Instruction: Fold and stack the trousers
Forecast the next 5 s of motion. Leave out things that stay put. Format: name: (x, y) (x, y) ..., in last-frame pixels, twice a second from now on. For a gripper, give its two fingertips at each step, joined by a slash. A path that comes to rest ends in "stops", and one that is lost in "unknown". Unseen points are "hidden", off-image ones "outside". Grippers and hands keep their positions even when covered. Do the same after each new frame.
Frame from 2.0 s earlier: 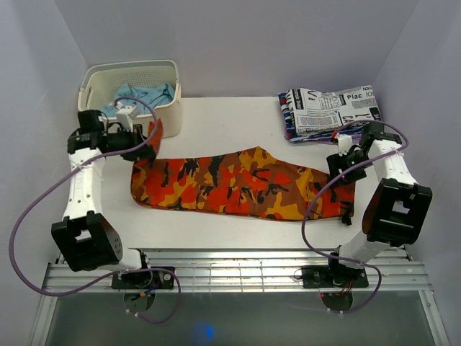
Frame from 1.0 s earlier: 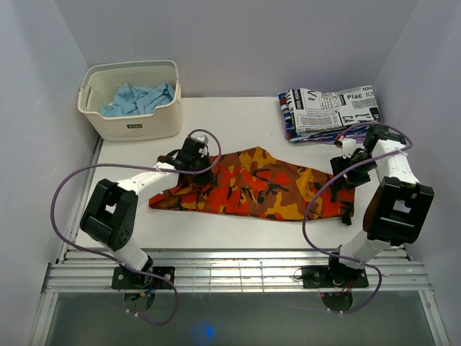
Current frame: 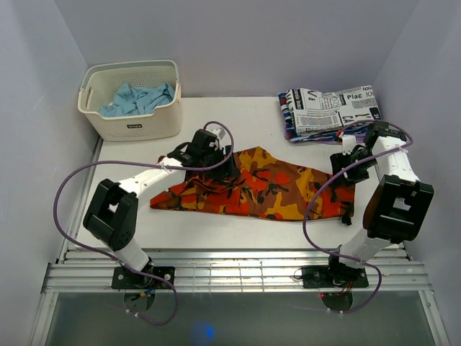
robot's left gripper: (223, 176)/(239, 174) (188, 167)/(197, 167) (192, 201)/(199, 200) (187, 186)/(198, 186) (183, 185)/(195, 184) (182, 185)/(194, 184) (180, 185)/(192, 183) (177, 185)/(191, 183) (179, 187)/(189, 186) (188, 193)/(192, 188) (171, 195)/(172, 187)
robot's right gripper: (332, 188)/(345, 185) (286, 168)/(294, 164) (259, 172)/(264, 170) (237, 178)/(246, 172) (231, 181)/(243, 177) (227, 177)/(234, 176) (229, 174)/(229, 174) (233, 173)/(234, 173) (232, 173)/(245, 170) (223, 181)/(225, 181) (225, 204)/(228, 205)

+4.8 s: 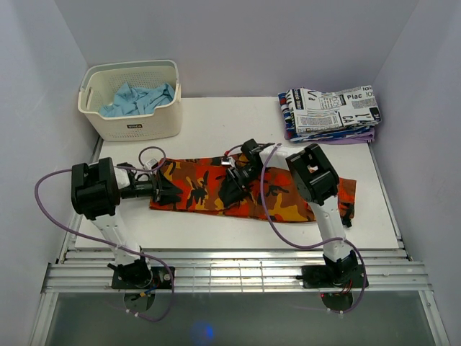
orange camouflage trousers: (249, 187) (249, 188) (250, 188) (250, 188) (250, 188) (251, 188) (251, 187) (251, 187) (251, 187) (251, 187) (230, 176)
robot's left gripper: (180, 198)/(182, 191) (160, 192)/(161, 185) (170, 172)/(173, 167) (156, 166)/(158, 158) (156, 180)/(158, 175) (161, 206)/(163, 200) (171, 174)/(173, 171) (169, 164)/(171, 158) (142, 160)/(146, 154) (159, 188)/(163, 184) (158, 185)/(158, 185)
robot's right gripper: (224, 204)/(227, 205) (226, 205)/(229, 205) (227, 207)/(230, 206) (228, 207)/(230, 206) (227, 207)/(230, 206) (229, 207)/(231, 205) (229, 207)/(231, 205) (229, 207)/(231, 205) (229, 207)/(231, 205) (228, 207)/(231, 205) (232, 192)/(240, 187)

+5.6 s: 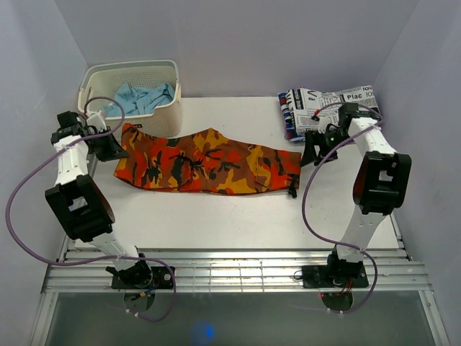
orange camouflage trousers: (204, 163) (215, 164) (226, 164) (237, 168) (242, 170) (242, 170) (241, 169) (243, 169) stops
robot's left gripper: (129, 155)/(129, 155) (165, 150)/(165, 150) (204, 146)/(204, 146) (254, 160)/(254, 160) (269, 171)/(269, 171) (265, 167)/(265, 167) (263, 152)/(263, 152) (276, 157)/(276, 157) (284, 168)/(284, 168) (289, 169)/(289, 169) (285, 177)/(292, 175)
robot's right gripper: (301, 165)/(314, 165) (295, 173)/(307, 177) (291, 179)/(291, 179) (289, 186)/(289, 186) (288, 188)/(288, 188) stops

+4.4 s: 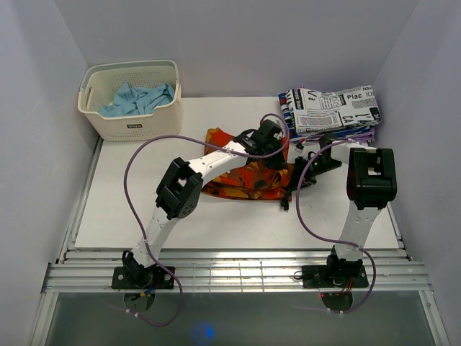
orange camouflage trousers: (246, 169) (247, 169) (248, 168) (248, 168) (248, 168) (248, 170) (250, 177) (251, 179) (251, 175) (252, 169) (252, 169)
robot's left gripper: (287, 168)/(287, 168) (287, 175)/(288, 175) (278, 172)/(295, 170) (210, 140)/(222, 137) (205, 153)/(218, 152) (201, 153)/(215, 151) (202, 156)/(213, 155) (211, 188)/(213, 187) (211, 203)/(218, 201) (239, 185)/(247, 201) (257, 187)/(268, 199)
robot's right gripper: (286, 190)/(287, 190) (286, 190)/(287, 190) (304, 174)/(309, 175) (283, 160)/(291, 160) (287, 169)/(295, 170) (287, 173)/(287, 173) (286, 192)/(286, 192) (288, 203)/(288, 203) (294, 181)/(294, 181) (288, 183)/(294, 183) (290, 185)/(292, 185)

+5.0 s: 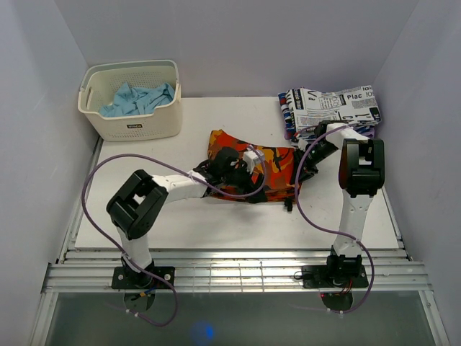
robot's left gripper: (256, 188)/(268, 200) (258, 189)/(272, 200) (252, 193)/(268, 206) (253, 198)/(268, 210) (253, 199)/(268, 212) (253, 200)/(268, 212) (253, 200)/(268, 212) (254, 201)/(269, 213) (254, 202)/(269, 213) (235, 149)/(249, 154) (230, 189)/(234, 187)
robot's right gripper: (290, 185)/(292, 185) (291, 185)/(291, 185) (290, 185)/(290, 185) (290, 184)/(290, 184) (290, 184)/(290, 184) (290, 183)/(290, 183) (288, 183)/(288, 183) (287, 183)/(287, 183) (293, 199)/(293, 199) (296, 198)/(297, 198) (301, 196)/(301, 196)

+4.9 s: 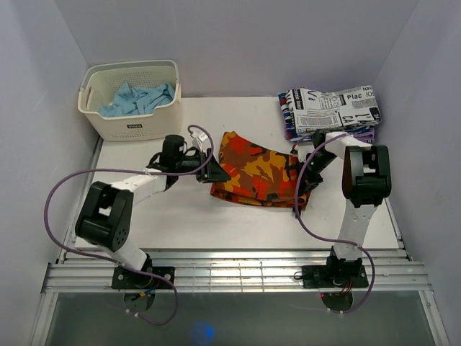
orange camouflage trousers: (259, 173) (261, 173) (269, 173) (269, 173) (268, 173) (267, 173) (268, 172) (268, 172) (268, 172) (274, 175) (278, 177)
robot's left gripper: (227, 179)/(231, 177) (225, 195)/(229, 193) (230, 144)/(237, 145) (226, 149)/(234, 147) (211, 157)/(224, 163) (213, 143)/(226, 159) (222, 173)/(228, 196) (237, 177)/(238, 200) (237, 181)/(236, 202) stops
robot's right gripper: (299, 197)/(299, 197) (302, 196)/(302, 196) (309, 152)/(319, 147) (307, 160)/(321, 158) (306, 160)/(306, 160) (303, 152)/(303, 152) (302, 153)/(302, 153) (302, 157)/(302, 157) (302, 157)/(302, 157) (315, 162)/(315, 162) (321, 175)/(321, 175)

